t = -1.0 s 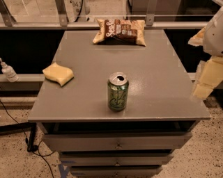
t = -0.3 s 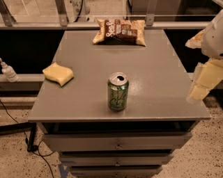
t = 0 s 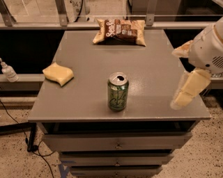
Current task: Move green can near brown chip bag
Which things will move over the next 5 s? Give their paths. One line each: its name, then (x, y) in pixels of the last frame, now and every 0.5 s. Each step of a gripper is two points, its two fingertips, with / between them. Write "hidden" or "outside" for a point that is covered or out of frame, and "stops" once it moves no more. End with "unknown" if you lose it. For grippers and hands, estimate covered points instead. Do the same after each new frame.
green soda can: (118, 92) (118, 92) (118, 92) (119, 90) (121, 88) (128, 82) (145, 68) (155, 58) (152, 56) (156, 37) (161, 21)
robot gripper: (173, 106)/(173, 52) (146, 112)/(149, 63) (122, 113)/(130, 68) (117, 107)/(125, 70) (112, 100)/(120, 73) (115, 89)/(123, 70) (132, 73)/(138, 55) (142, 62)/(149, 44) (140, 60)/(147, 41) (144, 39)/(150, 25) (150, 21)/(155, 10)

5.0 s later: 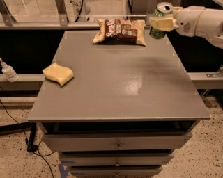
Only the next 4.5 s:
green soda can: (161, 21) (158, 23) (156, 28) (155, 32) (153, 36) (151, 38) stops
robot gripper: (150, 21)/(155, 10) (148, 23)/(153, 13) (146, 27)/(152, 18) (145, 31)/(150, 22) (144, 34)/(149, 26) (142, 37)/(148, 28) (139, 39)/(148, 27) (139, 41)/(153, 27) (145, 43)/(169, 27) (151, 48)/(176, 28)

